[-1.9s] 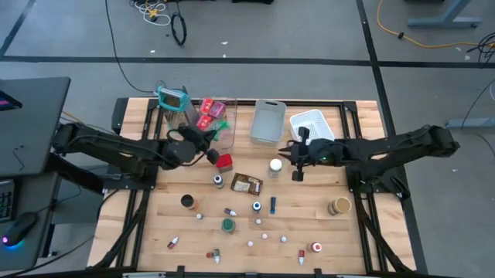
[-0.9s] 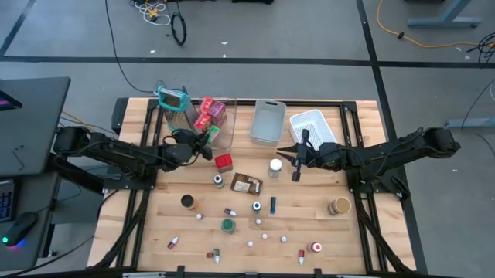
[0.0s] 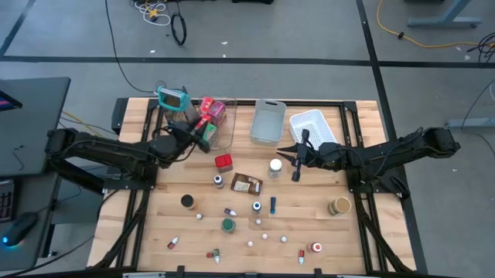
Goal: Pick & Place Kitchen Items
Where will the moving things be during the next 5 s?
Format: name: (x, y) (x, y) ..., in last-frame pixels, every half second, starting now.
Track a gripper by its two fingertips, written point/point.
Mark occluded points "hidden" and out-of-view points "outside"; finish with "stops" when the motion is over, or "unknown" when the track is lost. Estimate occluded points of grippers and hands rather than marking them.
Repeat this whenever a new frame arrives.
robot's left gripper: (202, 118)/(208, 121) (205, 121)/(210, 125) (210, 126)/(214, 130) (210, 126)/(214, 130) (218, 131)/(221, 138) (222, 140)/(224, 149) (221, 138)/(224, 148) (221, 138)/(224, 147) (221, 139)/(224, 148) (221, 137)/(224, 146) (219, 132)/(223, 142)
robot's right gripper: (276, 152)/(277, 149) (276, 152)/(277, 149) (276, 152)/(277, 149) (276, 152)/(277, 149) (276, 152)/(277, 149) (276, 152)/(277, 149) (276, 150)/(276, 147) (274, 170)/(274, 160) (303, 199)/(303, 185) (330, 216)/(330, 202) (338, 217)/(339, 202)

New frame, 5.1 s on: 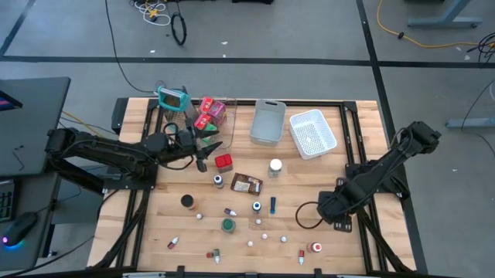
robot's right gripper: (340, 218)/(341, 202) (349, 222)/(350, 203) (348, 222)/(351, 206) (332, 212)/(336, 197) (314, 173)/(316, 157) (313, 136)/(319, 122) (313, 130)/(323, 120) (312, 131)/(322, 120) (311, 125)/(323, 115) (295, 137)/(304, 127) (280, 159)/(284, 143)

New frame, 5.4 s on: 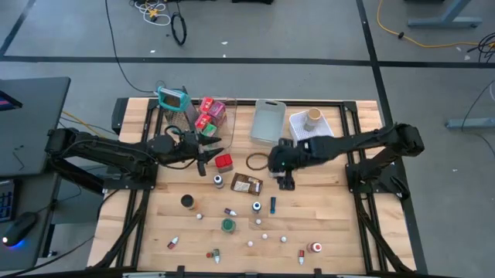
white-lidded spice jar: (275, 168) (275, 168) (275, 168) (275, 168) (275, 168) (288, 154) (304, 136) (307, 128) (302, 125) (299, 124) (295, 123)
robot's right gripper: (274, 177)/(275, 159) (277, 173)/(277, 154) (273, 180)/(273, 161) (270, 174)/(274, 157) (270, 173)/(272, 161) (267, 168)/(271, 159) (294, 129)/(303, 122) (301, 124)/(311, 120) (295, 124)/(304, 121) (292, 122)/(303, 118) (287, 120)/(298, 115)

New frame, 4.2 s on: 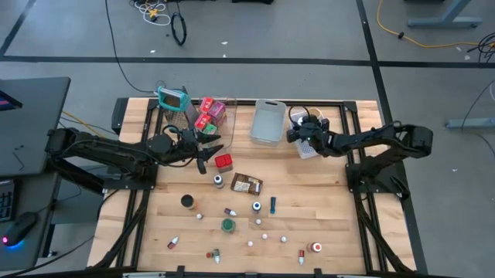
robot's left gripper: (221, 136)/(223, 145) (221, 137)/(223, 145) (221, 136)/(223, 145) (221, 137)/(223, 146) (221, 139)/(224, 148) (222, 175)/(218, 185) (228, 210)/(222, 220) (239, 221)/(233, 234) (237, 218)/(232, 233) (234, 218)/(229, 232) (236, 211)/(234, 223)
robot's right gripper: (294, 122)/(303, 119) (291, 123)/(302, 119) (282, 119)/(292, 114) (269, 126)/(275, 117) (265, 167)/(263, 154) (266, 178)/(263, 164) stops

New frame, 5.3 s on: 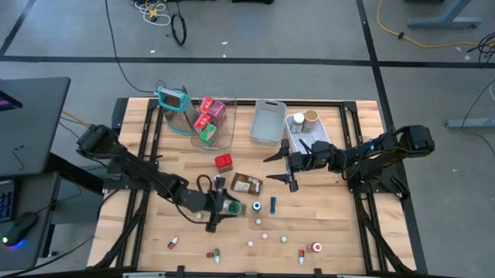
green-lidded spice jar: (237, 208) (245, 167) (250, 158) (252, 158) (253, 158) (253, 159) (261, 152) (281, 135) (293, 127) (295, 130) (296, 131)
robot's left gripper: (240, 200)/(238, 213) (246, 159)/(248, 171) (251, 152)/(252, 163) (252, 151)/(253, 163) (253, 151)/(254, 163) (253, 151)/(254, 163) (252, 147)/(254, 163) (250, 147)/(253, 162) (250, 148)/(252, 162) (250, 148)/(253, 162) (251, 160)/(252, 175)
robot's right gripper: (266, 176)/(263, 161) (264, 170)/(263, 156) (256, 164)/(256, 149) (254, 168)/(253, 153) (251, 167)/(250, 152) (251, 166)/(250, 154) (252, 158)/(253, 147) (282, 123)/(291, 117) (289, 128)/(299, 124) (288, 129)/(299, 124) (276, 129)/(287, 119)

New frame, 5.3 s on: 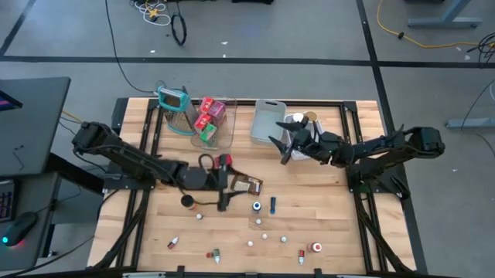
orange spice jar with black lid: (189, 202) (189, 202) hidden hidden hidden (211, 174) (245, 157) (259, 152) (265, 152) (271, 144) (286, 120)
robot's left gripper: (247, 176)/(247, 191) (209, 185)/(211, 199) (193, 190)/(199, 205) (187, 194)/(191, 208) (195, 189)/(198, 200) (210, 164)/(213, 177) (246, 151)/(246, 164) (260, 147)/(259, 160) (264, 145)/(263, 159) (263, 138)/(264, 154) (252, 122)/(258, 138)
robot's right gripper: (269, 136)/(276, 123) (268, 140)/(274, 126) (268, 140)/(274, 126) (268, 140)/(274, 126) (268, 140)/(274, 126) (268, 139)/(274, 126) (265, 162)/(264, 145) (262, 163)/(262, 147) (262, 159)/(263, 144) (262, 156)/(264, 144) (287, 124)/(296, 118)

